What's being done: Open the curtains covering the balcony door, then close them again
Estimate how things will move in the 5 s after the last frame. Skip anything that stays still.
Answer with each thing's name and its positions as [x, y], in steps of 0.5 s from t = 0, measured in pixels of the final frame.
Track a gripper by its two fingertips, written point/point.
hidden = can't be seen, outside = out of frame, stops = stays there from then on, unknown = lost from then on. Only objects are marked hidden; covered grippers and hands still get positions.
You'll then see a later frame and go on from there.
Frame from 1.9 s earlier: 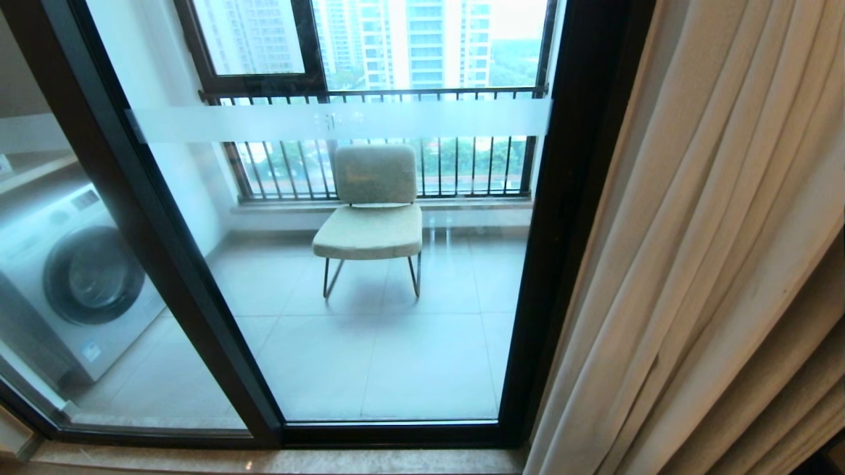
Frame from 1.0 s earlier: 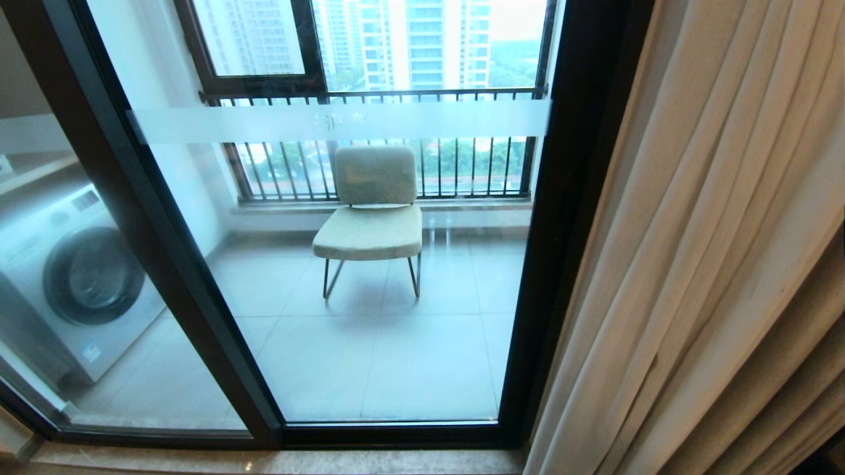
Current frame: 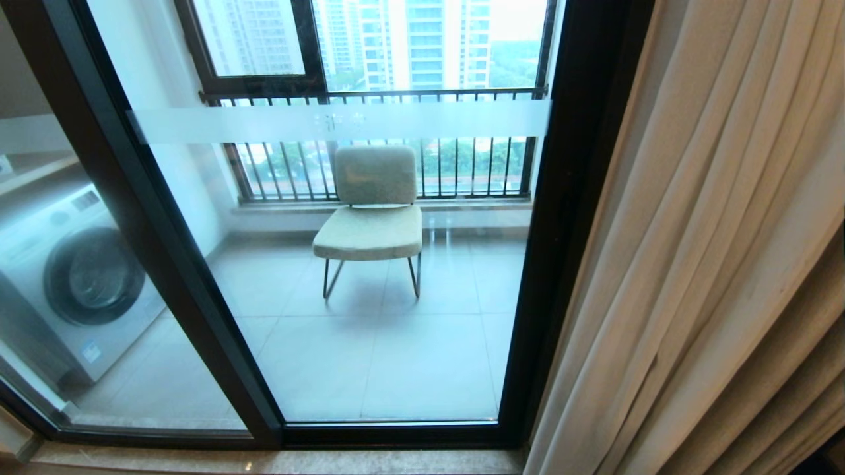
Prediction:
robot's right gripper: outside outside outside outside outside outside outside outside outside outside [831, 24]/outside

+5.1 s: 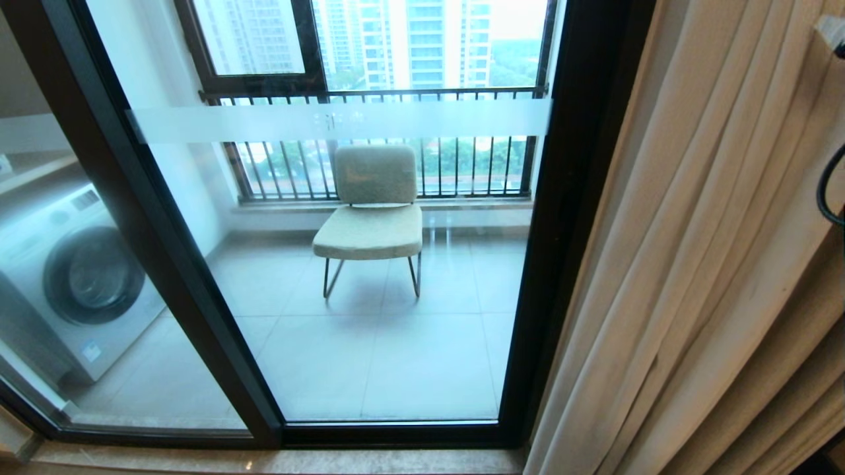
white sheer curtain: [689, 218] [688, 218] [686, 218] [681, 218] [676, 218] [672, 218] [669, 218] [668, 218] [668, 219] [678, 226] [691, 230]
robot's right gripper: [822, 25]/outside [821, 32]/outside [834, 36]/[836, 37] [801, 31]/[804, 31] [772, 34]/[774, 35] [763, 34]/[766, 34] [755, 37]/[758, 37] [752, 36]/[754, 36] [738, 42]/[740, 43] [731, 48]/[733, 49] [717, 50]/[719, 51]

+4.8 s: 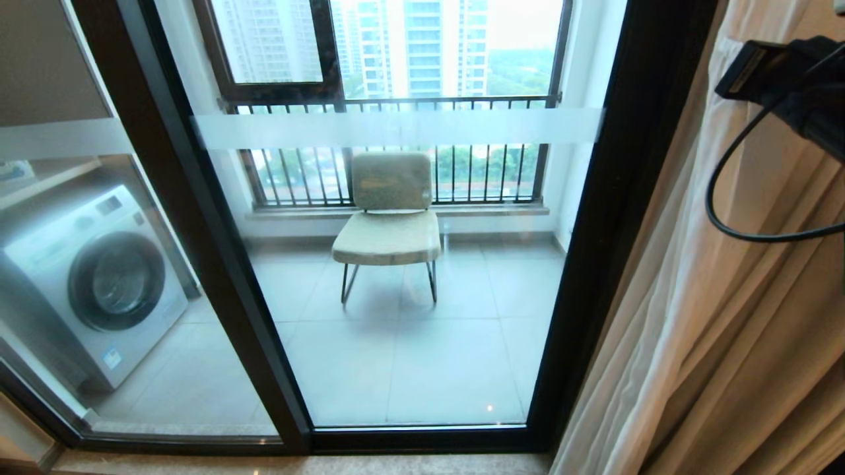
white sheer curtain: [684, 230] [699, 230] [693, 237] [694, 241] [694, 245] [695, 248] stops
robot's right gripper: [721, 51]/[723, 51] [690, 54]/[692, 54] [664, 48]/[666, 48] [642, 52]/[644, 52] [631, 54]/[633, 54] [622, 51]/[624, 51] [614, 53]/[616, 53] [613, 55]/[615, 55] [599, 59]/[601, 59] [592, 65]/[594, 65] [587, 69]/[589, 69]

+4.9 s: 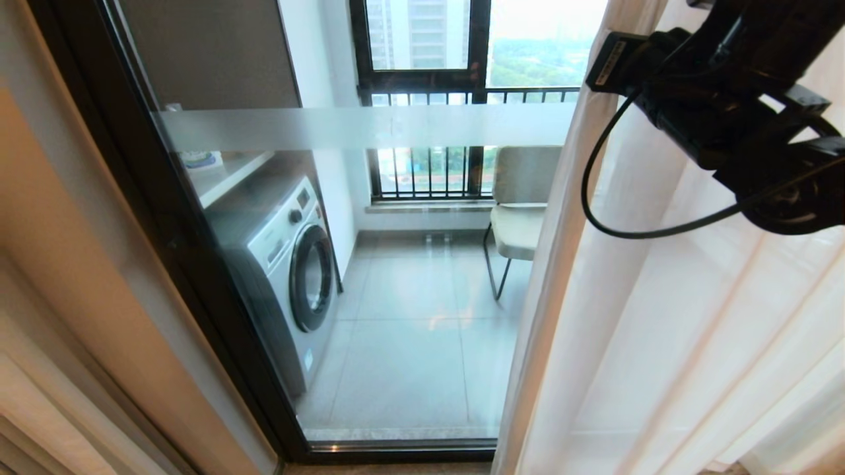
white sheer curtain: [691, 251] [681, 251] [673, 248] [666, 245] [662, 243] [675, 247] [687, 251] [698, 253] [704, 253] [711, 253] [714, 253]
robot's right gripper: [588, 68]/[590, 68] [587, 64]/[589, 64] [558, 62]/[560, 62] [505, 66]/[507, 66] [530, 58]/[533, 59] [575, 46]/[577, 46] [606, 32]/[608, 32] [597, 21]/[639, 24] [605, 36]/[675, 38] [664, 61]/[757, 61] [763, 95]/outside

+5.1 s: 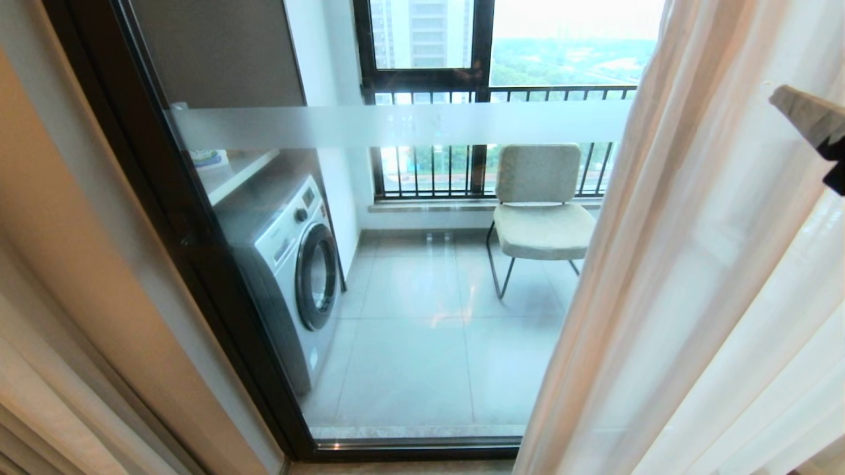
white sheer curtain: [714, 253] [713, 253] [709, 253] [707, 253] [706, 253] [708, 253] [710, 253] [710, 253] [712, 254] [722, 258] [735, 265]
robot's right gripper: [779, 97]/outside outside outside outside outside outside stops

